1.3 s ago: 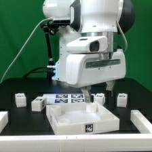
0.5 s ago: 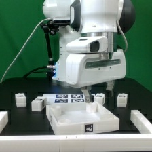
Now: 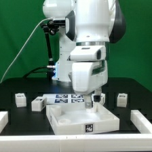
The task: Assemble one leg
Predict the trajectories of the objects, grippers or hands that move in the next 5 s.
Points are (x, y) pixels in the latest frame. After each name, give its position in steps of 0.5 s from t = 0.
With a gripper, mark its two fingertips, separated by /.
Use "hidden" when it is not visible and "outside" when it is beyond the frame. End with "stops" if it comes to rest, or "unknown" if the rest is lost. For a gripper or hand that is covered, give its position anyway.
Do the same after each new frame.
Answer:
white square tabletop: (81, 118) (81, 118) (81, 118) (81, 118) (81, 118) (81, 118) (81, 118) (79, 119) (80, 120) (96, 122) (108, 124)
gripper: (89, 107)/(96, 102) (90, 108)/(95, 103) (94, 109)/(90, 103) (92, 109)/(87, 103) (75, 104)/(72, 98) (73, 114)/(70, 106) (75, 113)/(73, 107) (74, 110)/(73, 109) (74, 110)/(74, 109) (92, 112)/(92, 111) (102, 114)/(102, 114)

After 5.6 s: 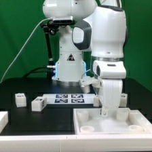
gripper: (103, 115)/(102, 113) (105, 118)/(101, 110) (106, 115)/(102, 107) (110, 99)/(107, 94) (105, 100)/(109, 95) (99, 100)/(115, 96) (99, 98)/(120, 96) (107, 96)/(127, 97) (106, 95)/(126, 96) (105, 91)/(125, 93) (108, 91)/(127, 93)

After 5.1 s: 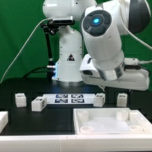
white table leg with tags: (122, 100) (122, 100) (122, 100) (122, 100) (122, 100) (121, 97) (121, 85) (122, 84) (123, 85) (133, 82) (135, 81)
gripper: (108, 91)/(128, 93) (113, 95)/(132, 95) (113, 96)/(132, 98) (112, 99)/(130, 100) (117, 100)/(126, 101) (117, 100)/(125, 100) (118, 82)/(127, 82) (119, 86)/(128, 85) (116, 83)/(125, 83) (126, 83)/(136, 82) (126, 83)/(136, 82)

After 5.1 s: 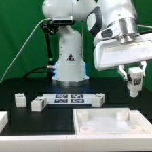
white table leg with tags: (135, 81) (135, 81) (135, 87) (135, 93) (135, 99) (137, 102) (139, 104) (137, 105) (138, 108) (138, 112) (136, 114)
gripper: (126, 83)/(136, 82) (130, 80)/(140, 79) (127, 82)/(136, 81) (125, 85)/(134, 84) (129, 98)/(139, 97) (132, 105)/(142, 104) (133, 102)/(144, 101) (130, 102)/(140, 101) (131, 105)/(141, 104) (131, 112)/(142, 111) (127, 113)/(137, 112)

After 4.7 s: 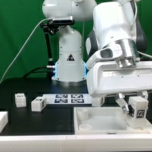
white table leg with tags: (137, 114) (136, 114) (135, 114) (134, 114) (134, 114) (134, 114) (134, 114) (135, 114) (135, 115) stops
gripper: (130, 113)/(141, 111) (127, 114)/(137, 112) (120, 115)/(143, 112) (118, 105)/(142, 102) (120, 106)/(143, 103) (123, 109)/(146, 103) (128, 109)/(142, 105) (130, 108)/(141, 106) (127, 108)/(141, 108) (130, 106)/(140, 108) (126, 106)/(145, 109)

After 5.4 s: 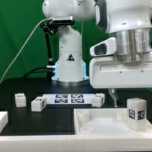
gripper: (122, 107)/(151, 107) (125, 109)/outside (131, 110)/(146, 108) (131, 110)/(144, 109) (131, 109)/(143, 111) (131, 109)/(140, 111) (124, 108)/(147, 111) (123, 109)/outside (124, 110)/(150, 108) (129, 109)/(145, 108) (131, 109)/(144, 109)

